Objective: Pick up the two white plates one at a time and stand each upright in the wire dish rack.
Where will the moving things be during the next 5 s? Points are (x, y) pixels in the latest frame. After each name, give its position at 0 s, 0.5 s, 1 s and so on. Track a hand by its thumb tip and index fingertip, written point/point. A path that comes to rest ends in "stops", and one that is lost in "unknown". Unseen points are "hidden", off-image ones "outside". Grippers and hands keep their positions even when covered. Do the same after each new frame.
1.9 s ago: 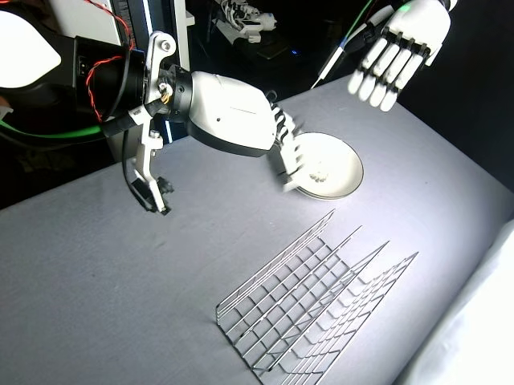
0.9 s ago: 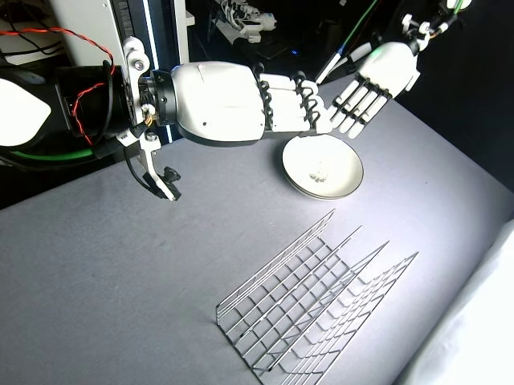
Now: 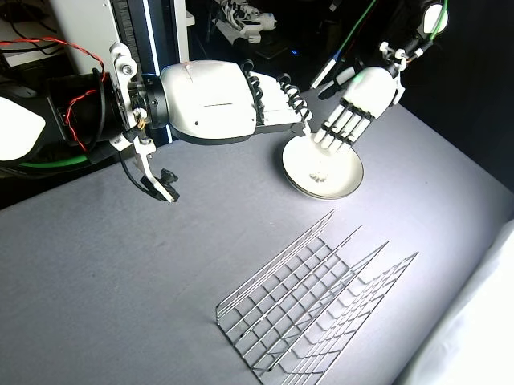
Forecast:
left robot hand: (233, 130) (233, 130) (233, 131) (240, 142) (259, 164) (278, 181) (293, 182) (298, 179) (296, 177) (293, 176) (290, 174)
right robot hand: (320, 97)/(316, 140) (321, 103)/(319, 147) (316, 107)/(313, 150) (309, 111)/(307, 152) (299, 112)/(298, 152) (293, 112)/(293, 152) (292, 111)/(293, 151) (296, 109)/(297, 150) (308, 106)/(309, 146) (322, 105)/(322, 146) (322, 107)/(324, 148)

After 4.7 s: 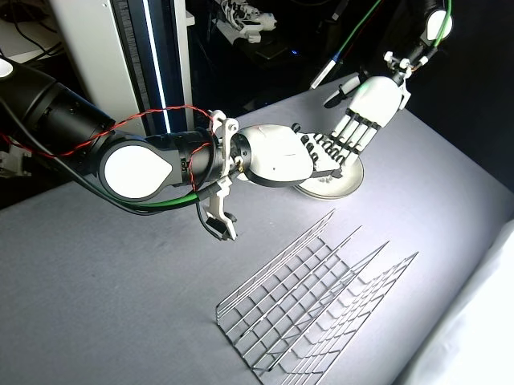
white plate: (323, 165) (321, 166) (314, 169) (311, 171) (311, 171) (309, 169) (309, 166) (309, 163) (313, 162) (323, 161) (329, 155)
left robot hand: (292, 176) (289, 172) (273, 174) (281, 178) (292, 183) (298, 174) (301, 167) (302, 159) (303, 150) (311, 141) (320, 131)
right robot hand: (325, 106)/(325, 148) (320, 108)/(323, 148) (297, 113)/(304, 149) (291, 115)/(297, 150) (290, 115)/(296, 149) (291, 114)/(297, 147) (308, 104)/(312, 144) (327, 96)/(332, 142) (338, 94)/(350, 140) (343, 95)/(357, 140) (345, 96)/(359, 141)

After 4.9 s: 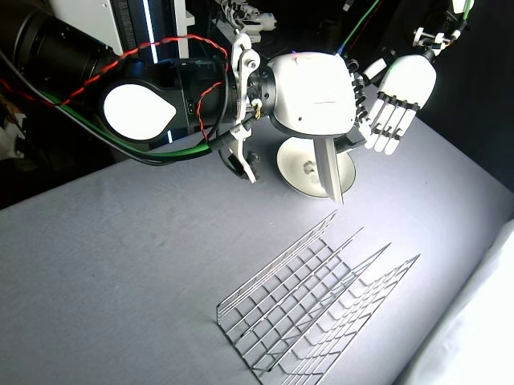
white plate: (326, 155) (340, 154) (353, 153) (360, 163) (356, 192) (341, 241) (319, 265) (295, 305) (296, 314) (301, 322) (302, 324)
left robot hand: (317, 131) (329, 130) (341, 129) (345, 137) (343, 167) (327, 217) (305, 244) (285, 283) (281, 275) (308, 201) (285, 171)
right robot hand: (345, 95)/(359, 140) (345, 96)/(358, 141) (344, 96)/(358, 142) (344, 96)/(357, 142) (339, 95)/(350, 141) (328, 94)/(331, 139) (319, 103)/(321, 150) (322, 110)/(326, 157) (327, 113)/(333, 161) stops

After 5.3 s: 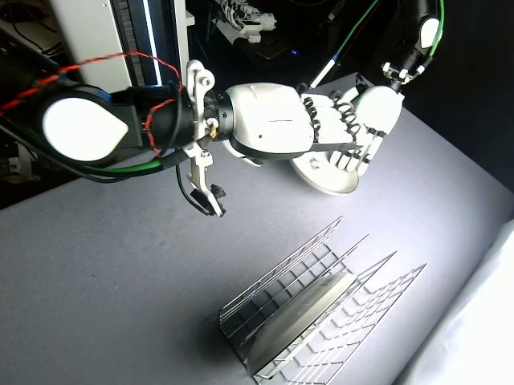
white plate: (324, 164) (326, 162) (328, 161) (328, 161) (327, 163) (327, 163) (326, 161) (321, 159) (319, 158) (328, 155) (337, 141)
left robot hand: (263, 162) (269, 167) (275, 172) (288, 179) (294, 182) (306, 175) (314, 166) (312, 160) (312, 151) (319, 140) (328, 124)
right robot hand: (324, 116)/(333, 163) (322, 117)/(333, 162) (321, 117)/(333, 162) (322, 117)/(333, 162) (322, 117)/(333, 162) (322, 117)/(333, 162) (323, 117)/(333, 162) (332, 115)/(342, 162) (353, 120)/(374, 166) (361, 122)/(385, 168) (360, 123)/(384, 169)

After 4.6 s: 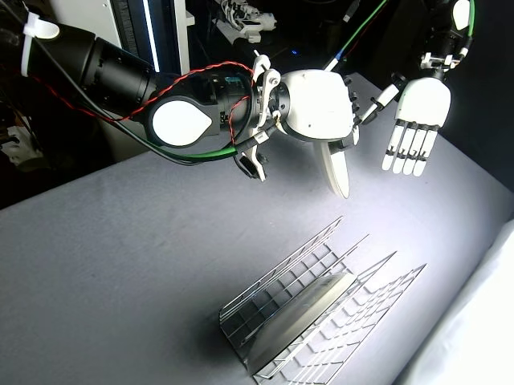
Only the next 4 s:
white plate: (331, 154) (339, 138) (355, 145) (365, 159) (360, 192) (344, 226) (325, 245) (324, 249) (322, 252)
left robot hand: (321, 138) (329, 120) (343, 125) (352, 138) (344, 171) (328, 209) (312, 229) (313, 202) (314, 175)
right robot hand: (361, 123)/(385, 168) (360, 123)/(383, 169) (357, 122)/(380, 169) (355, 121)/(377, 168) (354, 121)/(376, 168) (354, 121)/(375, 168) (354, 122)/(373, 168) (352, 121)/(371, 168) (350, 121)/(368, 168)

